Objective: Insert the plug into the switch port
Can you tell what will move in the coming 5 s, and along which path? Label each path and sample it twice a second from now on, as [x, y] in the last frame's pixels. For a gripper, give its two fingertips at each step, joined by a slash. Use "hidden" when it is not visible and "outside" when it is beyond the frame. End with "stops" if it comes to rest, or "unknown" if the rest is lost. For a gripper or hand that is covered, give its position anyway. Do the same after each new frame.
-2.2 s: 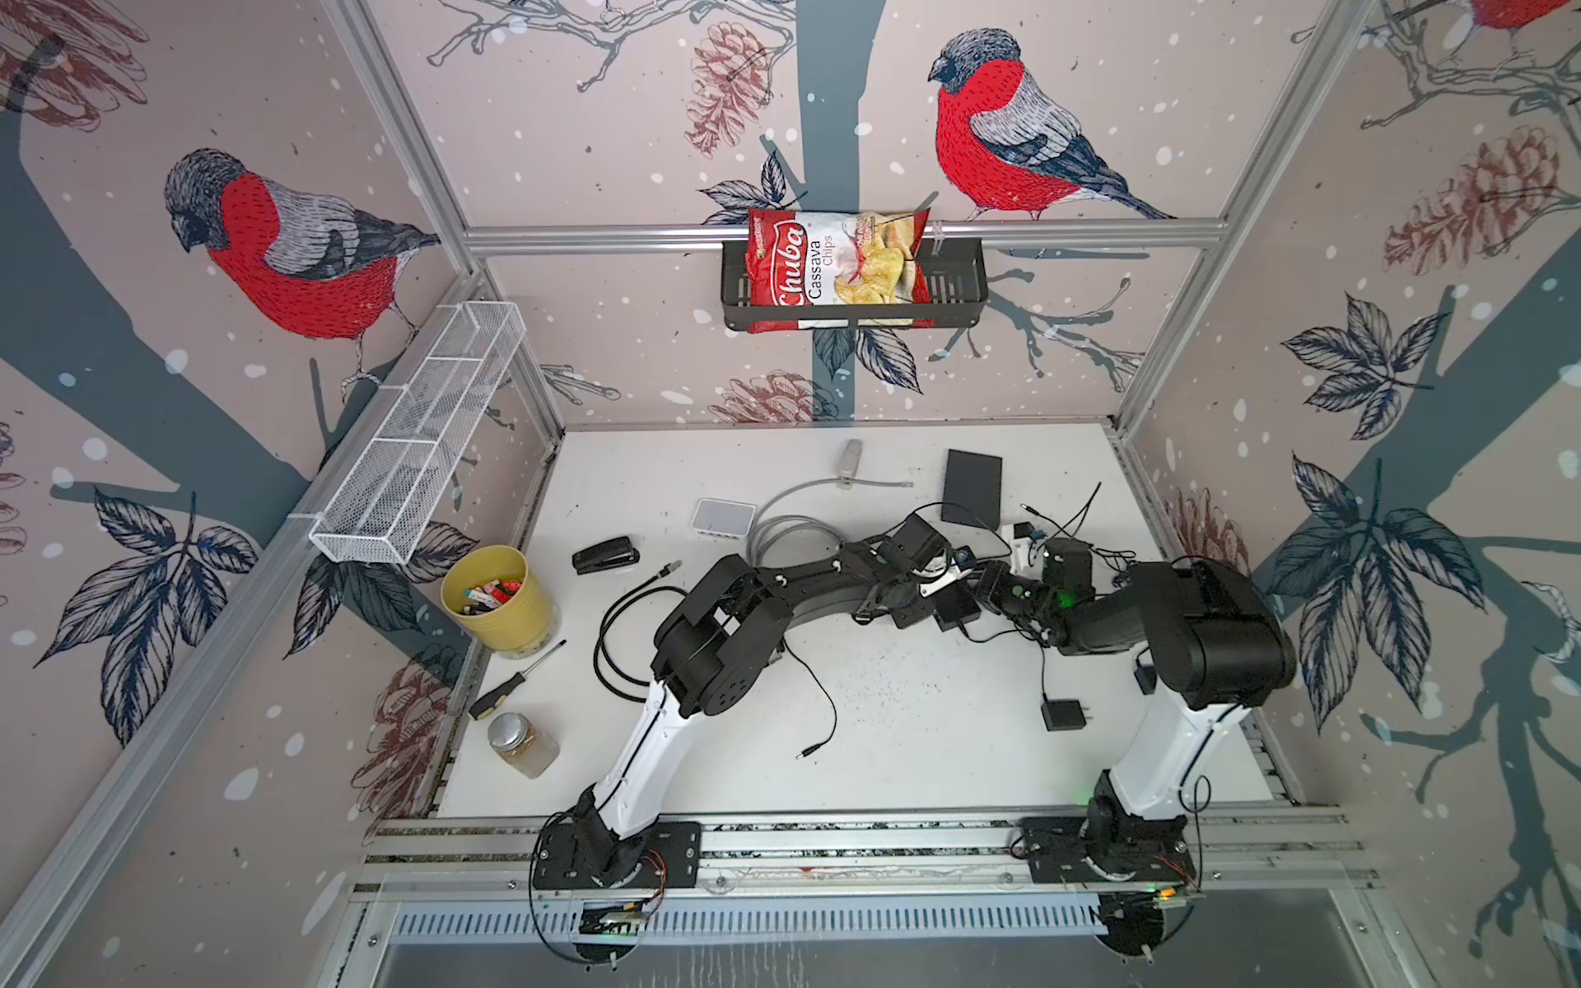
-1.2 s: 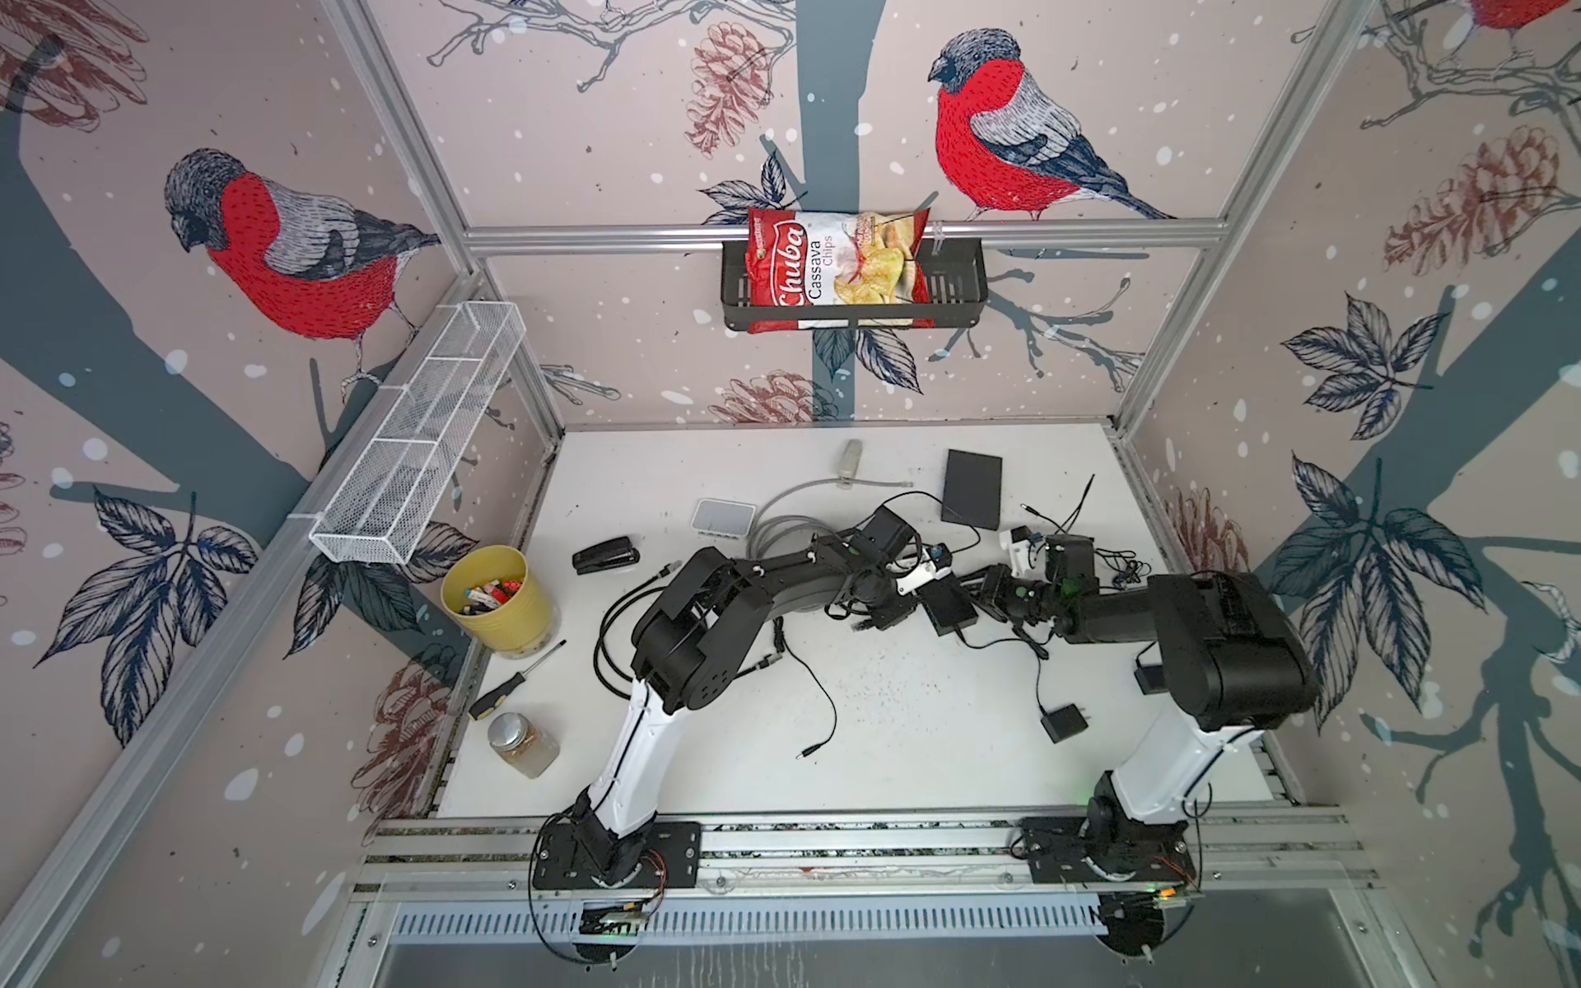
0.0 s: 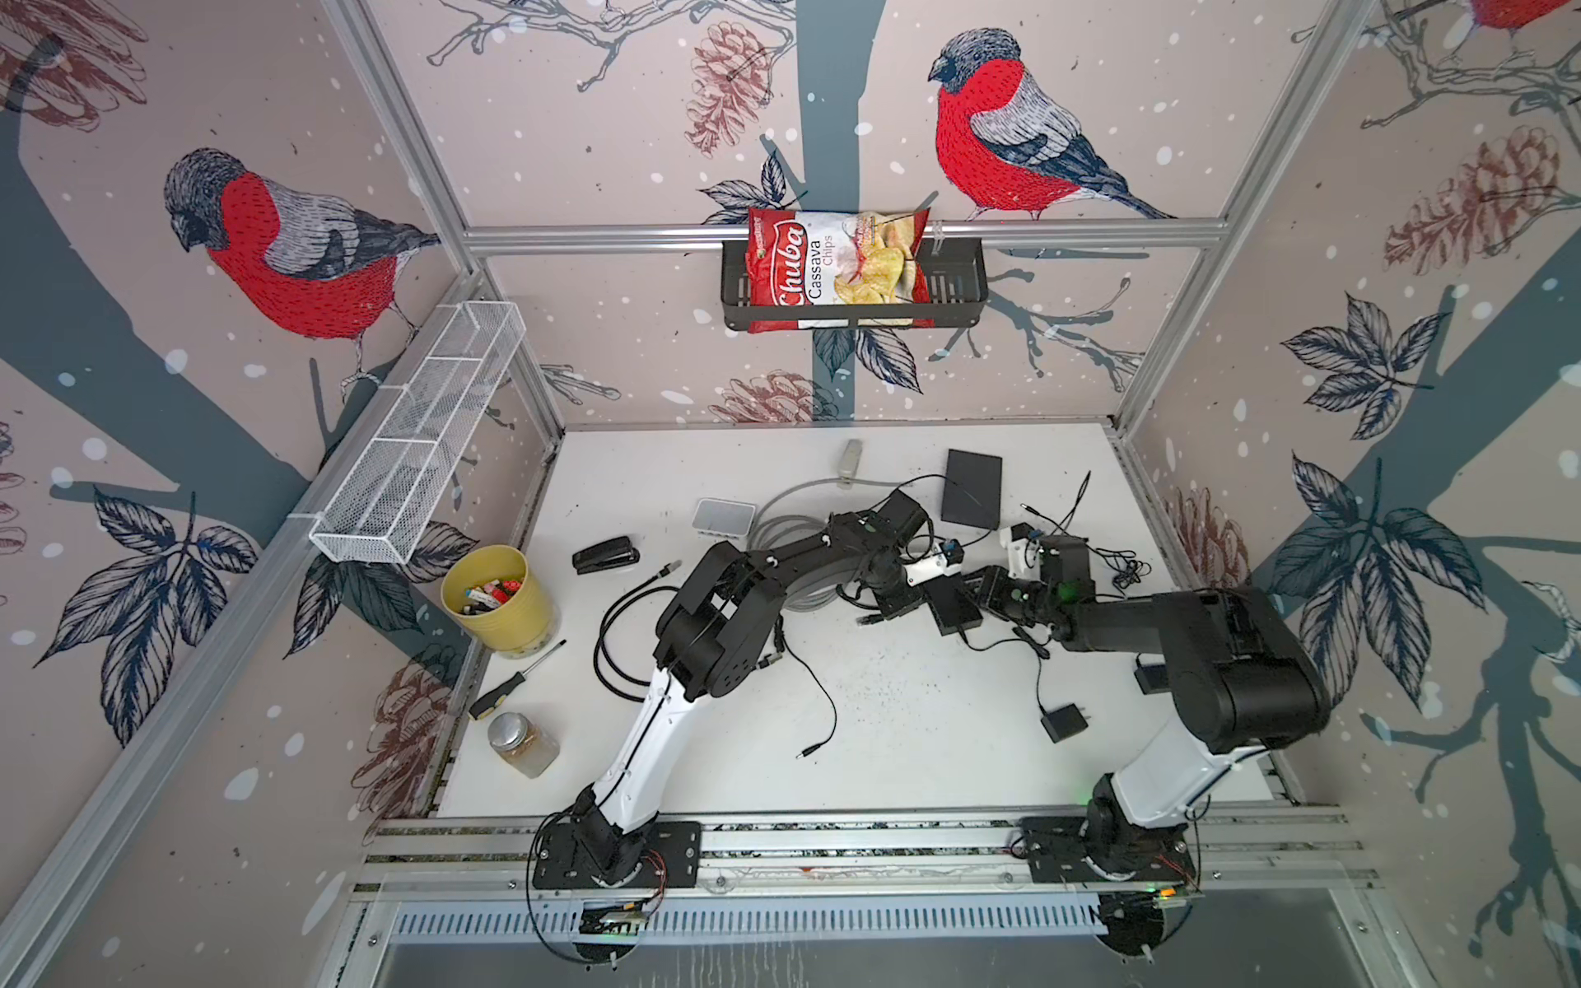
dark grey flat network switch: [971, 489] [971, 489] [971, 489] [971, 489] [971, 489] [971, 489] [971, 489] [971, 489] [971, 489] [957, 493] [929, 504]
narrow black network switch: [951, 598] [984, 602] stops
short black looped cable: [877, 588] [908, 588] stops
robot's left gripper: [914, 604]/[916, 608] [947, 602]/[953, 618] [912, 576]/[925, 602] [782, 519]/[840, 534] [595, 574]/[659, 559] [567, 572]/[625, 539] [588, 548]/[640, 521] [593, 558]/[645, 528] [606, 545]/[658, 518] [635, 531]/[690, 514] [723, 506]/[775, 504]
robot's right gripper: [954, 584]/[963, 590] [1001, 557]/[1015, 568] [1004, 562]/[1018, 572] [1002, 548]/[1046, 571] [1062, 549]/[1120, 573] [1039, 515]/[1096, 531] [1059, 503]/[1094, 511] [1046, 494]/[1077, 498] [992, 478]/[1020, 484] [961, 481]/[988, 483] [933, 503]/[959, 500]

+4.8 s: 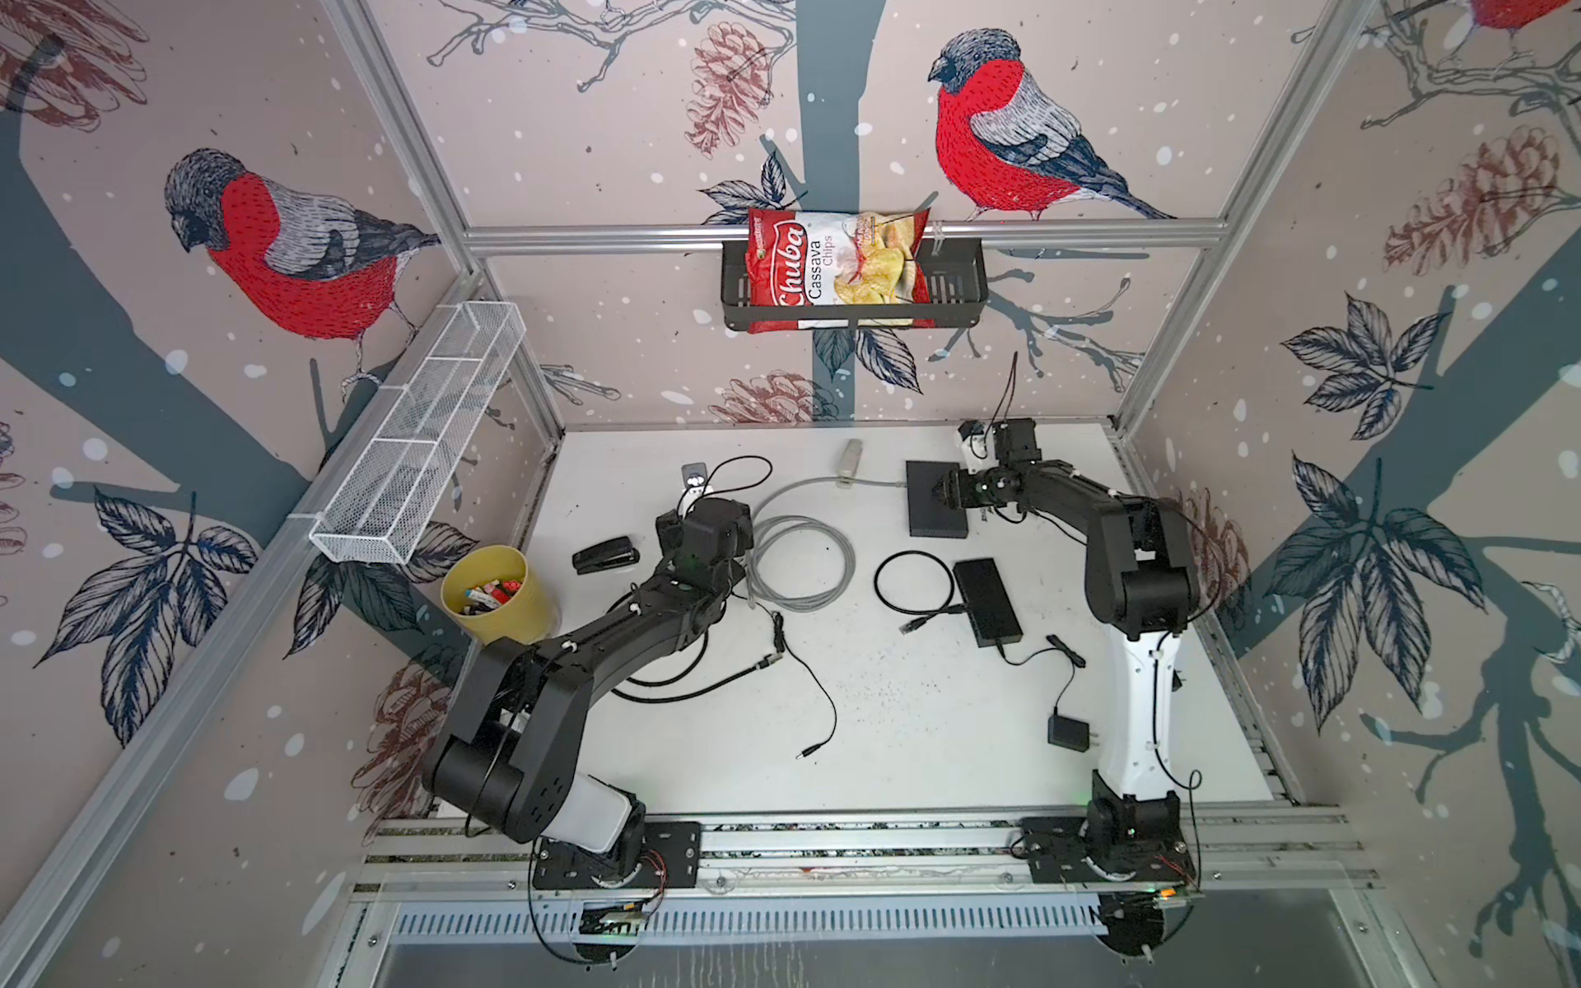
dark grey flat network switch: [936, 499] [919, 511] [910, 508] stops
robot's left gripper: [675, 512]/[729, 503] [792, 521]/[840, 524] [850, 535]/[890, 541] [868, 532]/[907, 537] [876, 543]/[914, 548] [869, 540]/[906, 543] [863, 531]/[899, 536] [852, 507]/[890, 514] [850, 507]/[889, 515] [843, 508]/[882, 515] [851, 496]/[886, 503]
robot's right gripper: [936, 493]/[962, 490] [922, 517]/[948, 514] [912, 529]/[934, 529] [938, 483]/[963, 485] [931, 472]/[956, 478] [915, 470]/[937, 475] [921, 496]/[942, 499] [1005, 486]/[1026, 490] [1030, 513]/[1057, 515] [1028, 517]/[1044, 516] [1029, 519]/[1029, 519]

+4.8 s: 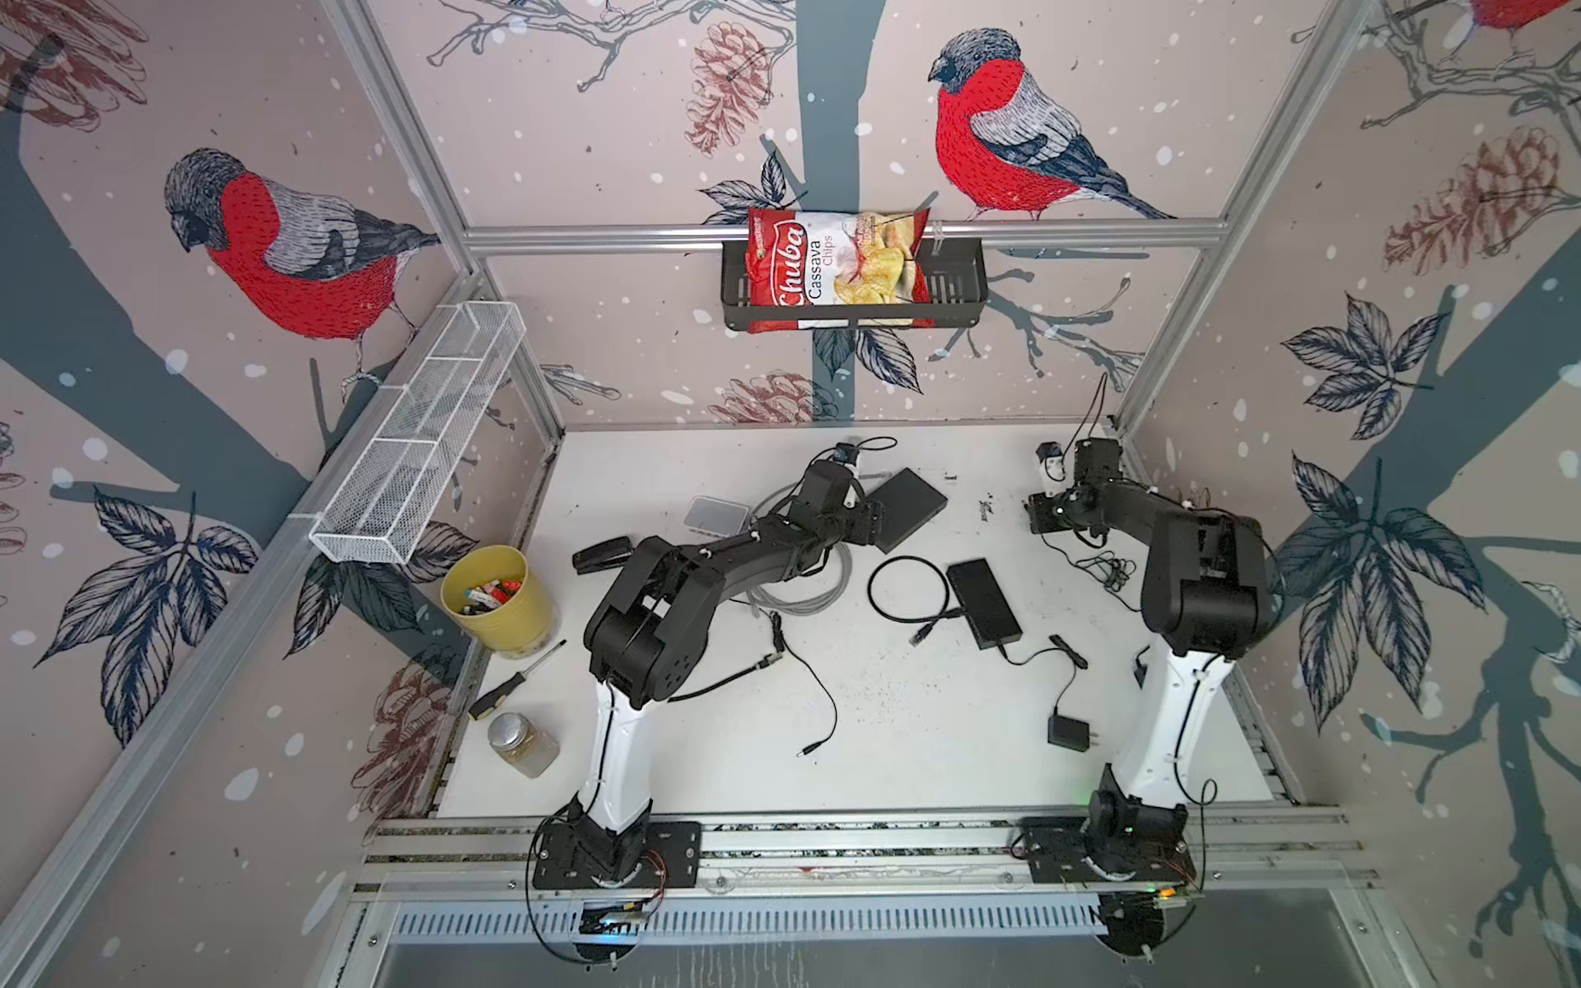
black barrel plug on thin cord: [1033, 511] [1015, 519] [1015, 519] [1007, 514] [975, 501] [943, 520] stops
robot's left gripper: [846, 503]/[883, 510] [879, 480]/[910, 489] [881, 490]/[912, 499] [879, 479]/[911, 489] [898, 476]/[929, 485] [910, 497]/[932, 500] [915, 508]/[931, 509] [922, 515]/[929, 515] stops
robot's right gripper: [1032, 516]/[1032, 516] [1019, 515]/[1019, 515] [1020, 529]/[1035, 526] [1026, 531]/[1027, 530] [975, 509]/[975, 509] [950, 530]/[950, 529] [943, 532]/[943, 532] stops

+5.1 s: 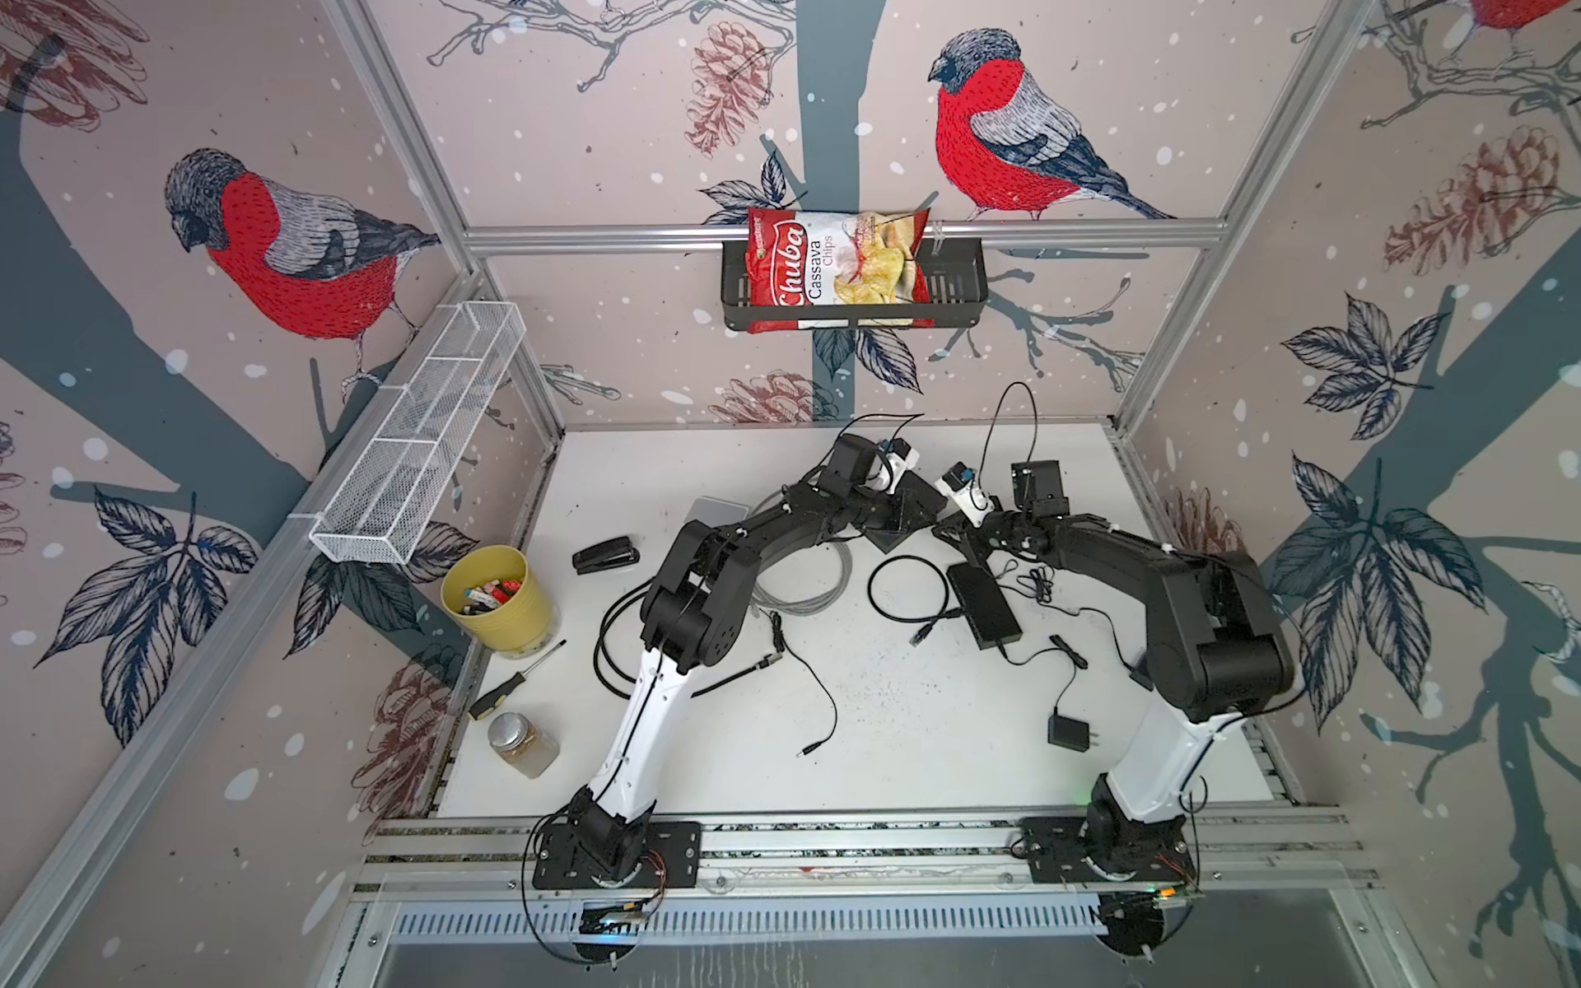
robot's left gripper: [932, 518]/[935, 519] [934, 522]/[936, 522] [926, 521]/[936, 520] [931, 516]/[935, 515] [933, 518]/[934, 518] [932, 518]/[935, 517] [868, 475]/[890, 477] [857, 477]/[883, 484] [870, 488]/[894, 496] stops

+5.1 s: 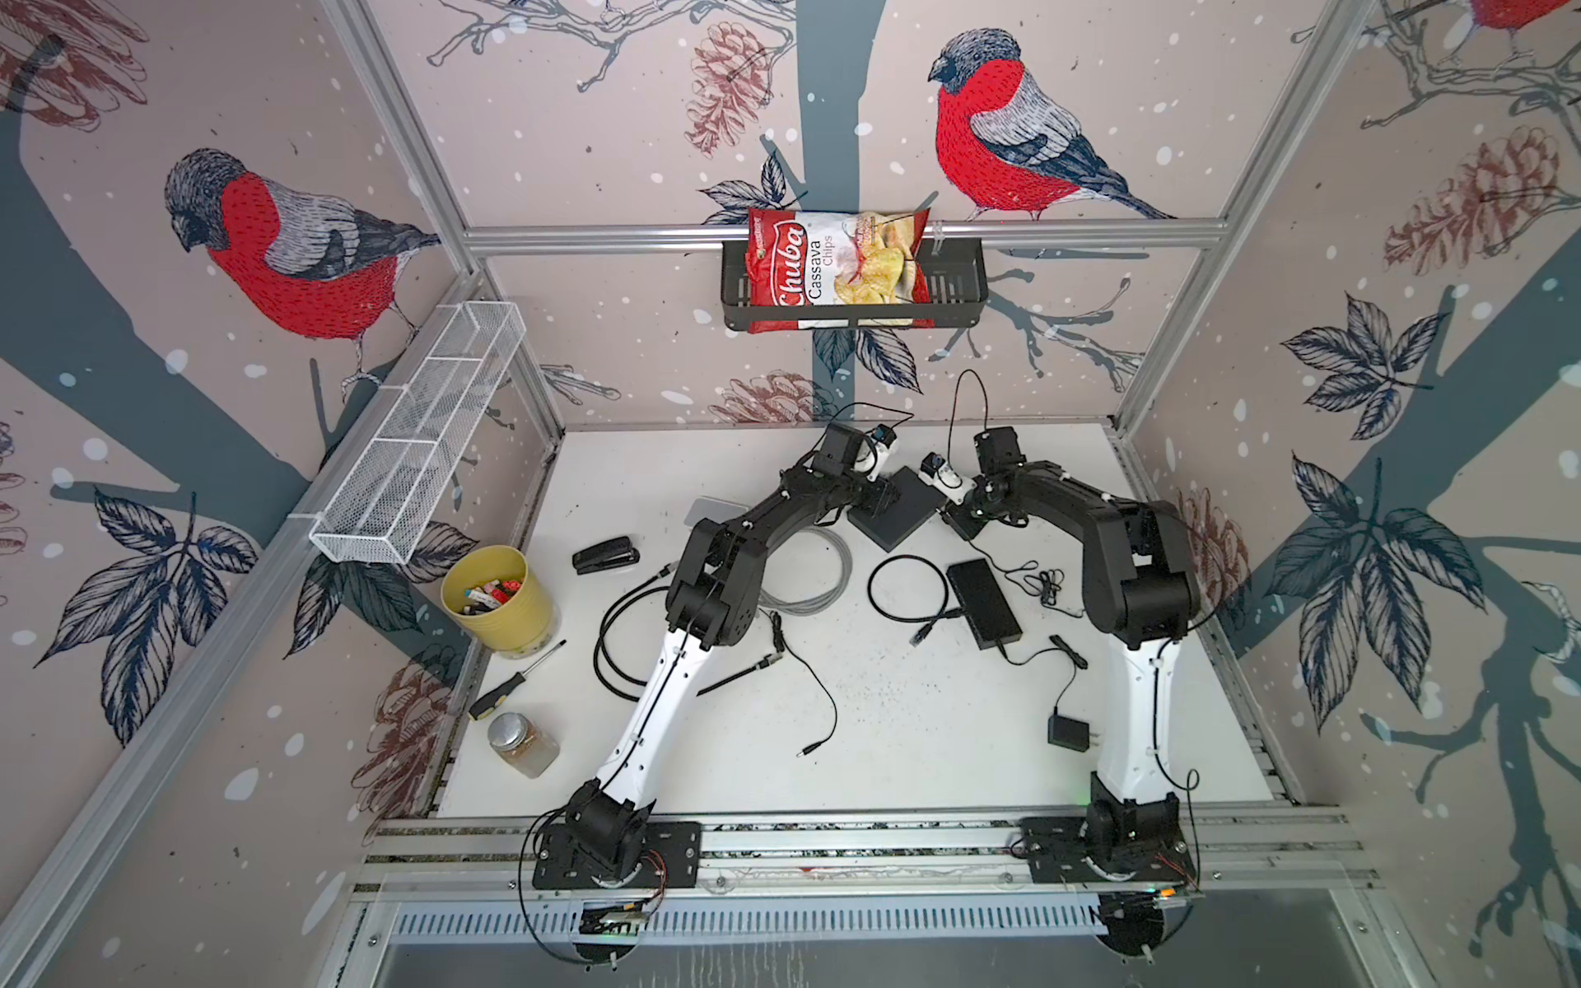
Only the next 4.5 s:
dark grey flat network switch: [899, 509] [901, 512] [904, 514] [904, 513] [904, 511] [904, 508] [929, 509] [946, 511] stops
black barrel plug on thin cord: [941, 511] [942, 511] [945, 512] [949, 514] [948, 515] [947, 511] [964, 495] [976, 487] stops
robot's left gripper: [881, 486]/[899, 497] [889, 491]/[902, 502] [889, 491]/[901, 502] [864, 477]/[882, 485] [862, 495]/[884, 500] [871, 503]/[893, 507] [907, 509]/[927, 512] [894, 485]/[915, 490] [825, 431]/[872, 446] [803, 451]/[830, 477]
robot's right gripper: [944, 519]/[945, 518] [946, 517]/[947, 515] [941, 516]/[947, 510] [958, 488]/[976, 479] [922, 507]/[950, 522] [909, 495]/[934, 517] [934, 467]/[958, 494] [970, 454]/[1002, 478] [983, 445]/[1040, 449] [957, 470]/[1009, 470]

